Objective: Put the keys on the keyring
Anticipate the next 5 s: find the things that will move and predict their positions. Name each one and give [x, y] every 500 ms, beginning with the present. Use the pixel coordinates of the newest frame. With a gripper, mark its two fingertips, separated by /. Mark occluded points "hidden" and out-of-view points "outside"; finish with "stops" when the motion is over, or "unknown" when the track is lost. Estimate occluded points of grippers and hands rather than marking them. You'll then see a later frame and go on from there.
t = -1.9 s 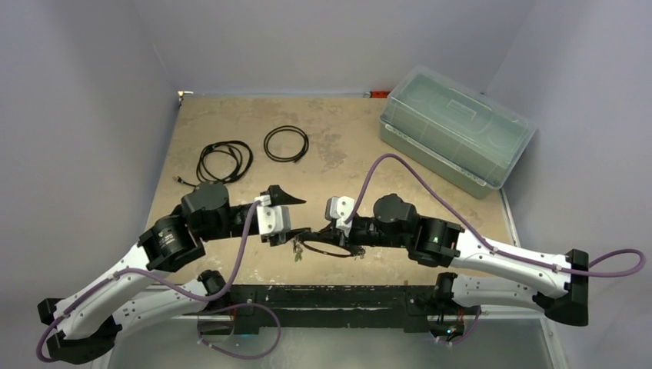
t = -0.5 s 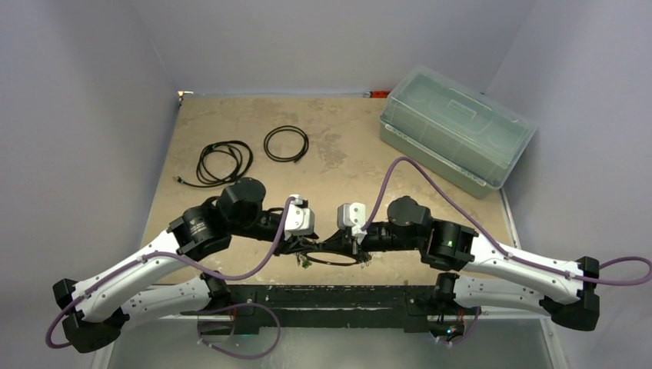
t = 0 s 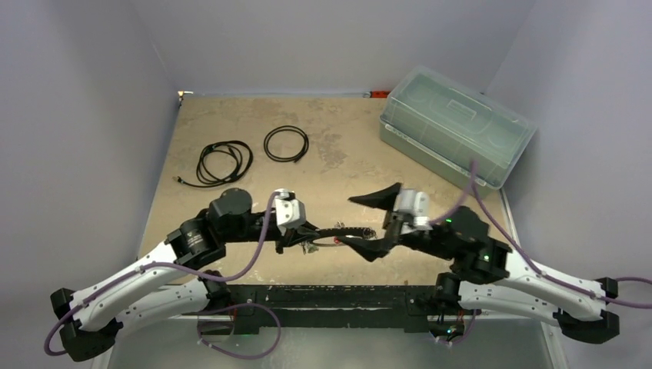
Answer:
large metal keyring plate: [339, 236] [339, 210] [341, 214] [344, 221] [344, 225] [343, 227] [340, 231] [333, 237] [334, 241] [334, 236] [331, 229]
robot's left gripper: [320, 231]/[321, 234] [310, 211]/[310, 213] [312, 215]/[313, 217] [315, 220]/[315, 223] [315, 222]/[315, 224] [318, 223]/[318, 226] [320, 219]/[321, 231] [323, 204]/[326, 239] [336, 223]/[335, 238] [335, 237]/[335, 239] [329, 224]/[330, 226]
robot's right gripper: [337, 235]/[348, 199] [369, 225]/[383, 189] [354, 219]/[362, 196] [348, 215]/[354, 198] [349, 213]/[350, 209] [349, 214]/[350, 208] [345, 218]/[346, 214] [335, 227]/[335, 224] [327, 231]/[328, 228] [329, 238]/[334, 215] [331, 239]/[337, 214]

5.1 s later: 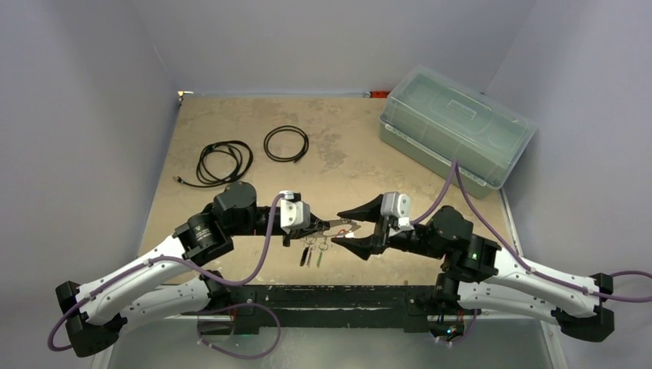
large metal keyring plate: [331, 228] [334, 223] [326, 232] [321, 237] [318, 242] [317, 245] [330, 251] stops
robot's left gripper: [329, 225]/[330, 226] [334, 220]/[335, 222] [336, 219]/[336, 220] [332, 226]/[332, 228] [328, 233]/[329, 234] [322, 232]/[323, 238] [319, 216]/[322, 232] [310, 214]/[327, 231] [296, 196]/[316, 215] stops
robot's right gripper: [331, 238]/[336, 215] [323, 231]/[331, 204] [323, 222]/[331, 203] [324, 217]/[327, 210] [327, 219]/[329, 215] [334, 220]/[334, 220] [335, 213]/[335, 213] [360, 201]/[385, 199] [354, 225]/[372, 226] [351, 226]/[356, 227] [352, 227]/[352, 227]

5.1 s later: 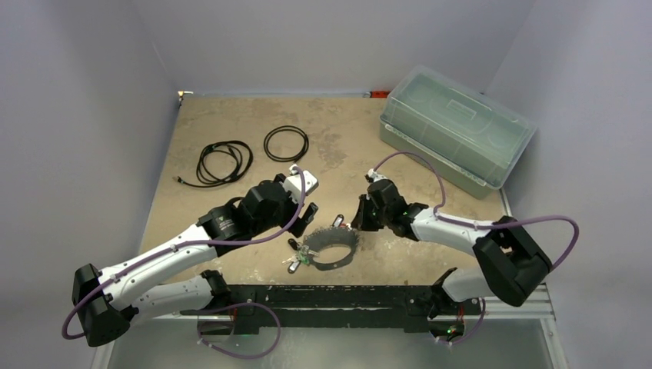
large metal keyring plate: [330, 249] [332, 253] [334, 255] [334, 255] [334, 255] [334, 255] [333, 251] [332, 243] [336, 238] [341, 234] [346, 232]
robot's left gripper: [293, 199]/[312, 217] [293, 196]/[312, 215] [294, 197]/[313, 216] [294, 198]/[313, 217] [294, 197]/[312, 216] [294, 197]/[312, 216] [294, 197]/[313, 216] [310, 194]/[320, 224] [329, 201]/[331, 230] [340, 200]/[345, 227] [347, 211]/[348, 223]
robot's right gripper: [352, 224]/[352, 224] [354, 216]/[355, 216] [357, 233]/[371, 232] [349, 239]/[359, 237] [358, 235]/[370, 234] [360, 241]/[367, 241] [364, 241]/[364, 241] [345, 214]/[345, 214] [345, 212]/[345, 212] [345, 206]/[345, 206] [343, 211]/[343, 211]

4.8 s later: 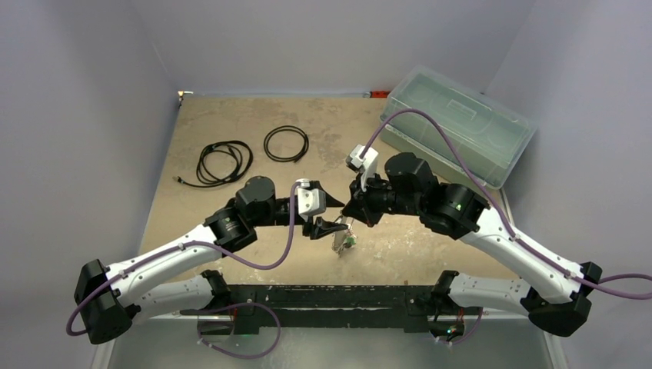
large metal keyring plate: [343, 234] [351, 227] [353, 228] [340, 223] [314, 226] [284, 218] [282, 220] [282, 220] [283, 221] [286, 223] [294, 227]
key with red tag: [346, 231] [347, 232] hidden [347, 232] [347, 232] [347, 232] [347, 232] [347, 232] [346, 229] [340, 219] [333, 223]
robot's left gripper: [345, 206]/[347, 225] [348, 219]/[348, 222] [349, 222]/[349, 230] [346, 227]/[346, 229] [333, 225]/[333, 227] [297, 207]/[298, 208] [295, 210]/[296, 211] [295, 211]/[296, 212] [296, 211]/[297, 212] [298, 210]/[299, 212] [307, 211]/[308, 212]
robot's right gripper: [343, 210]/[343, 210] [345, 215]/[345, 215] [344, 218]/[344, 218] [339, 224]/[348, 206] [358, 188]/[378, 173] [344, 219]/[364, 212] [340, 226]/[351, 221] [343, 221]/[348, 219] [346, 222]/[346, 222] [339, 210]/[339, 210] [329, 214]/[329, 214]

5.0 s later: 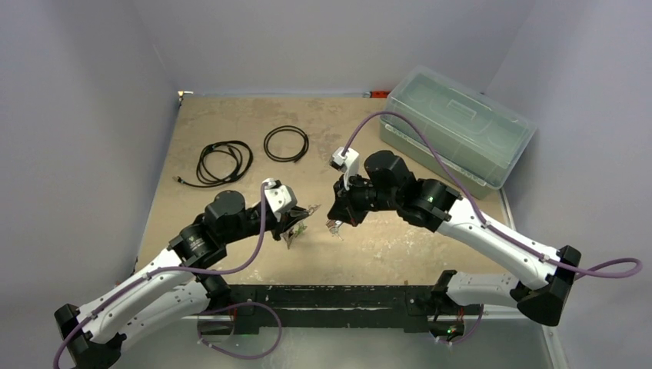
large metal keyring plate: [294, 227] [297, 229] [298, 230] [298, 230] [297, 229] [299, 229] [307, 227] [314, 226] [315, 228] [314, 230] [313, 240]
key with red tag: [332, 223] [318, 221] [311, 221] [312, 220] [311, 221] [311, 222] [313, 228] stops
robot's left gripper: [307, 211]/[308, 213] [309, 212]/[310, 214] [310, 213]/[311, 215] [309, 212]/[310, 214] [307, 212]/[308, 214] [307, 213]/[307, 215] [310, 215]/[311, 216] [315, 216]/[315, 218] [316, 217]/[316, 219] [315, 219]/[315, 221] [312, 214]/[314, 231]
robot's right gripper: [329, 214]/[329, 214] [316, 215]/[316, 215] [310, 212]/[310, 212] [311, 209]/[311, 209] [311, 209]/[311, 209] [310, 211]/[312, 208] [322, 216]/[327, 201] [317, 224]/[318, 211] [313, 221]/[314, 213] [313, 217]/[313, 217] [317, 219]/[317, 219]

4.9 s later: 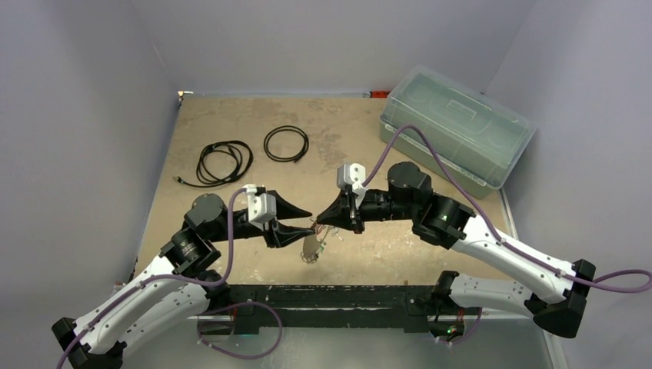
robot's left gripper: [313, 215]/[315, 230] [309, 208]/[311, 221] [316, 215]/[316, 222] [320, 222]/[320, 224] [318, 222]/[318, 224] [314, 218]/[314, 220] [314, 218]/[314, 220] [314, 217]/[315, 219] [310, 202]/[313, 220] [314, 207]/[314, 222] [323, 229]/[322, 231]

